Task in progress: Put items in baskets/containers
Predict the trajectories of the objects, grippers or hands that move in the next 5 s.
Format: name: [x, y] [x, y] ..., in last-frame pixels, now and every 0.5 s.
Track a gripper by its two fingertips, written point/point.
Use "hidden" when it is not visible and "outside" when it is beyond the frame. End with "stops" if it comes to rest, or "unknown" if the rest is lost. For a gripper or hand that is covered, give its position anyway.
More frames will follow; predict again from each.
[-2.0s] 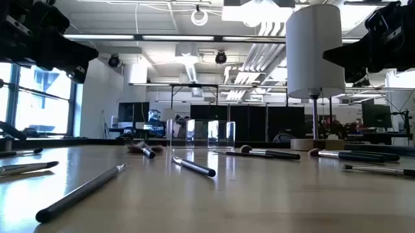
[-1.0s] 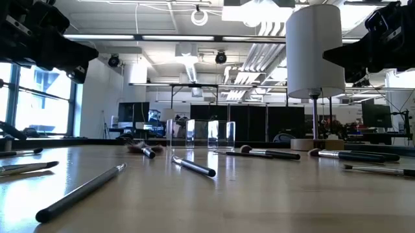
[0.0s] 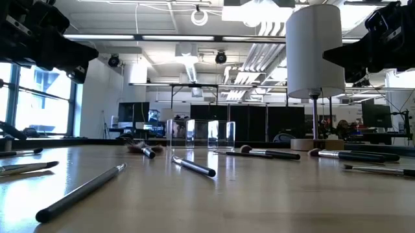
thin black makeup brush: [13, 153] [13, 153] [13, 153] [13, 153] [13, 153] [13, 153] [13, 153] [43, 134] [156, 69] [177, 84] [185, 106]
robot's left gripper: [96, 53]/[96, 53] [96, 53]/[96, 53] [96, 49]/[96, 49] [118, 56]/[118, 56] [59, 112]/[62, 113] [27, 144]/[44, 144] [23, 157]/[35, 157] [86, 125]/[86, 125] [188, 27]/[188, 27] [181, 57]/[181, 57] [188, 80]/[189, 79]

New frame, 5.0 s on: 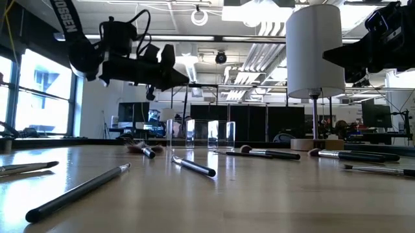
thin black makeup brush: [185, 106] [187, 118] [187, 123] stops
robot's left gripper: [188, 80]/[189, 79] [188, 84]/[191, 81] [184, 51]/[185, 50] [168, 63]/[168, 63] [139, 78]/[140, 78] [128, 86]/[128, 86] [128, 86]/[128, 86] [135, 87]/[135, 87] stops
robot's right gripper: [324, 55]/[324, 55] [324, 55]/[324, 55] [324, 55]/[324, 55] [324, 54]/[324, 54] [327, 38]/[327, 38] [323, 33]/[323, 33] [324, 32]/[324, 32] [313, 53]/[313, 53] [333, 114]/[334, 114] [322, 139]/[328, 138] [324, 159]/[330, 157]

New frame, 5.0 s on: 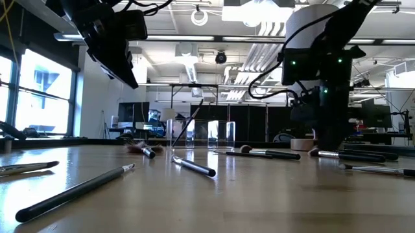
black blush brush: [360, 154] [352, 153] [293, 121] [234, 89] [220, 105] [219, 119] [229, 124] stops
robot's left gripper: [137, 85]/[137, 85] [139, 83]/[139, 83] [125, 52]/[125, 52] [118, 49]/[118, 49] [119, 49]/[119, 49] [123, 65]/[123, 65] [124, 89]/[131, 83] [125, 125]/[138, 120] [142, 128]/[156, 127] [136, 153]/[152, 153] [138, 161]/[147, 163]
robot's right gripper: [324, 159]/[330, 157] [319, 156]/[321, 156] [259, 69]/[259, 69] [225, 55]/[225, 55] [219, 86]/[219, 86] [219, 88]/[222, 88] [245, 48]/[249, 51] [308, 81]/[309, 82] [315, 85]/[316, 86] [318, 86]/[318, 87] [323, 88]/[323, 89]

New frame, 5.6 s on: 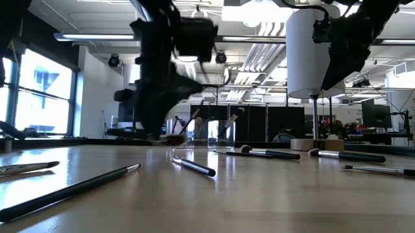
fan makeup brush: [147, 137] [166, 120] [185, 104] [204, 87] [206, 123] stops
robot's left gripper: [151, 138]/[154, 138] [176, 76]/[178, 74] [185, 71]/[186, 70] [205, 85]/[206, 84] [202, 98]/[205, 94] [189, 64]/[189, 64] [155, 57]/[155, 57] [125, 60]/[125, 60] [116, 76]/[116, 76] [86, 60]/[86, 60] [82, 60]/[82, 60]
robot's right gripper: [323, 89]/[324, 90] [314, 85]/[315, 86] [282, 73]/[284, 74] [274, 85]/[276, 86] [273, 84]/[274, 84] [273, 84]/[274, 84] [273, 84]/[274, 84] [277, 88]/[278, 88] [285, 69]/[285, 69] [296, 90]/[296, 90] [343, 143]/[345, 144]

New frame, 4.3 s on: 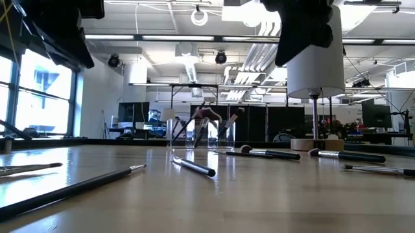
slim silver and black brush: [388, 171] [388, 171] [388, 171] [387, 169] [373, 160] [319, 129] [233, 79] [219, 82] [219, 101] [218, 117] [218, 126]
robot's left gripper: [93, 64]/[93, 64] [83, 58]/[83, 58] [82, 60]/[82, 60] [82, 59]/[82, 59] [82, 59]/[82, 59] [78, 57]/[78, 57] [98, 52]/[98, 52] [119, 46]/[119, 46] [125, 51]/[125, 51] [125, 61]/[125, 59] [126, 60]/[127, 52]
robot's right gripper: [280, 66]/[280, 66] [338, 133]/[340, 133] [354, 147]/[356, 148] [348, 186]/[350, 183] [315, 176]/[316, 176] [292, 109]/[292, 109] [209, 55]/[209, 55] [218, 58]/[218, 58] [216, 81]/[216, 81] [217, 93]/[219, 94] [233, 64]/[235, 65]

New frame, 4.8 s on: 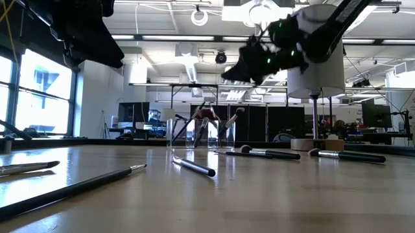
silver and black eyeshadow brush: [21, 169] [21, 169] [21, 169] [21, 169] [64, 141] [134, 95] [182, 88] [183, 101] [182, 116] [184, 126] [184, 126]
robot's left gripper: [122, 63]/[124, 55] [126, 77]/[131, 71] [84, 122]/[97, 121] [44, 159]/[58, 161] [58, 180]/[60, 180] [184, 52]/[184, 52] [190, 71]/[190, 71] [186, 85]/[186, 85] [187, 89]/[188, 86] [184, 70]/[186, 65] [179, 74]/[181, 70]
robot's right gripper: [221, 74]/[223, 76] [269, 75]/[270, 76] [317, 80]/[317, 81] [321, 73]/[321, 73] [321, 73]/[321, 73] [318, 80]/[318, 80] [283, 82]/[284, 83] [270, 75]/[270, 75] [268, 77]/[270, 79] [270, 83]/[273, 86] [300, 106]/[305, 106]

